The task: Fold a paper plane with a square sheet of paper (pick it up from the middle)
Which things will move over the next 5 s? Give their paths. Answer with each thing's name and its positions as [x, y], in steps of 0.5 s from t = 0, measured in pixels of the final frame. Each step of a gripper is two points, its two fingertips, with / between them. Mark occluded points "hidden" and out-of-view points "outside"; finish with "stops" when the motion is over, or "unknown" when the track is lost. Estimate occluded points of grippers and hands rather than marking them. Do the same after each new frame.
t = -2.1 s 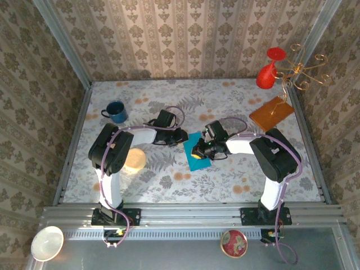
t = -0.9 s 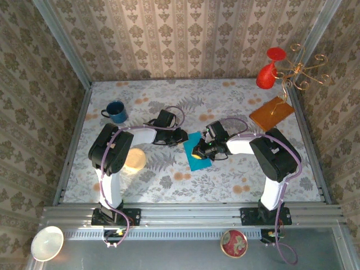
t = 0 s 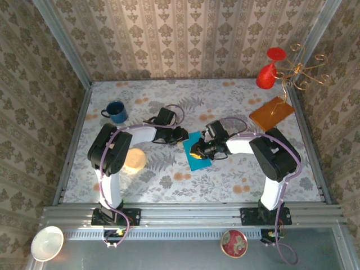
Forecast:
robot's left gripper: [183, 140]/[188, 138] [172, 130]/[178, 127] [180, 146]/[183, 145] [188, 151]/[189, 151] [188, 153]/[188, 153] [187, 153]/[187, 153] [185, 151]/[186, 151] stops
robot's right gripper: [191, 153]/[194, 155] [188, 150]/[193, 154] [190, 152]/[193, 154] [192, 154]/[193, 154] [192, 154]/[193, 154] [193, 153]/[193, 153] [195, 151]/[195, 151] [193, 153]/[193, 153] [200, 153]/[200, 153] [192, 150]/[193, 150] [208, 145]/[208, 145]

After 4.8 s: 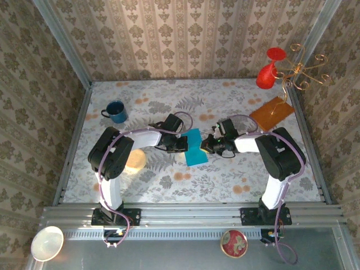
robot's left gripper: [185, 150]/[185, 150] [185, 149]/[185, 149] [185, 149]/[185, 149] [184, 148]/[184, 148] [184, 148]/[184, 148] [189, 147]/[189, 146] [192, 158]/[192, 158] [193, 157]/[193, 157] [192, 158]/[192, 158] [183, 169]/[183, 169] [189, 156]/[189, 156]
robot's right gripper: [202, 147]/[202, 147] [200, 144]/[200, 144] [202, 145]/[202, 145] [199, 146]/[200, 146] [195, 151]/[195, 151] stops

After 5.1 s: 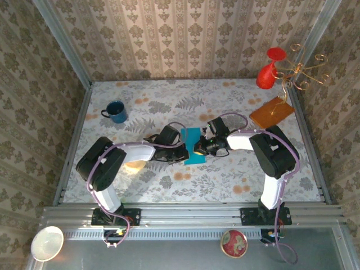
teal sheet of paper: [193, 146] [193, 146] [193, 146] [194, 146] [194, 146] [193, 145] [193, 145] [193, 145] [193, 145] [190, 134] [183, 123]
robot's left gripper: [188, 158]/[188, 158] [186, 160]/[186, 160] [186, 161]/[186, 161] [187, 159]/[187, 159] [188, 146]/[190, 145] [184, 148]/[186, 147] [184, 148]/[186, 147] [184, 148]/[186, 147] [181, 147]/[184, 146] [168, 138]/[176, 131] [176, 129]/[182, 123]
robot's right gripper: [196, 151]/[196, 152] [194, 149]/[194, 149] [192, 154]/[192, 154] [205, 138]/[207, 139] [203, 146]/[208, 149] [199, 148]/[204, 151] [197, 147]/[200, 150] [194, 146]/[197, 148] [195, 148]/[196, 148] [192, 132]/[192, 132] [186, 121]/[186, 121]

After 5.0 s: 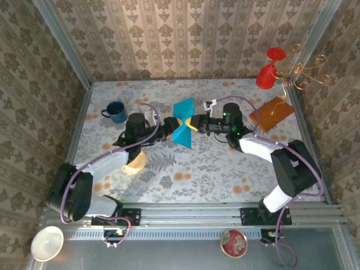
teal sheet of paper: [183, 123] [184, 121] [181, 123] hidden [177, 133] [178, 134] [179, 135] [179, 136] [183, 139] [187, 142] [188, 143]
robot's left gripper: [176, 129]/[182, 123] [178, 126]/[180, 124] [175, 127]/[176, 126] [166, 127]/[166, 127] [174, 129]/[175, 129] [181, 142]/[191, 143] [159, 137]/[170, 133] [155, 144]/[166, 138] [159, 146]/[169, 140] [169, 153]/[178, 148] [174, 158]/[180, 155]
robot's right gripper: [186, 121]/[186, 122] [186, 120]/[187, 121] [199, 117]/[203, 122] [217, 123]/[226, 128] [226, 127]/[236, 133] [226, 131]/[235, 137] [185, 143]/[188, 144] [180, 149]/[181, 150] [188, 155]/[189, 155] [189, 147]/[191, 148] [192, 151]/[194, 152]

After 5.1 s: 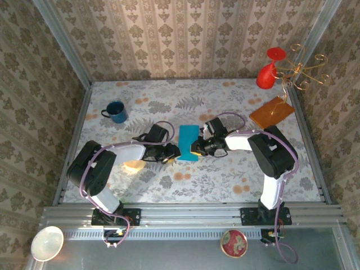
teal sheet of paper: [188, 143] [189, 142] [190, 142] [190, 141] [191, 141] [190, 140] [190, 140] [190, 140] [190, 143] [188, 149] [187, 153]
robot's left gripper: [174, 158]/[179, 156] [178, 154]/[183, 152] [181, 148]/[183, 146] [182, 144]/[182, 144] [182, 143]/[182, 143] [182, 142]/[182, 142] [182, 142]/[182, 142] [182, 142]/[182, 142] [177, 142]/[179, 140] [178, 135]/[181, 133] [184, 141]/[185, 141]
robot's right gripper: [192, 151]/[194, 152] [192, 150]/[195, 151] [193, 150]/[195, 151] [192, 149]/[195, 151] [190, 145]/[198, 143] [182, 160]/[191, 151] [186, 154]/[192, 147] [187, 152]/[191, 148] [189, 151]/[189, 151] [185, 160]/[185, 160] [184, 160]/[184, 159]

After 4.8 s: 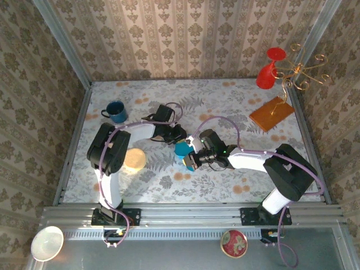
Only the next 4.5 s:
robot's left gripper: [184, 139]/[186, 138] [184, 142]/[185, 142] [184, 142]/[185, 142] [184, 142]/[185, 142] [184, 142]/[185, 142] [183, 142]/[186, 141] [180, 146]/[182, 146] stops
robot's right gripper: [184, 160]/[184, 160] [187, 160]/[187, 160] [189, 157]/[189, 157] [190, 158]/[190, 158] stops

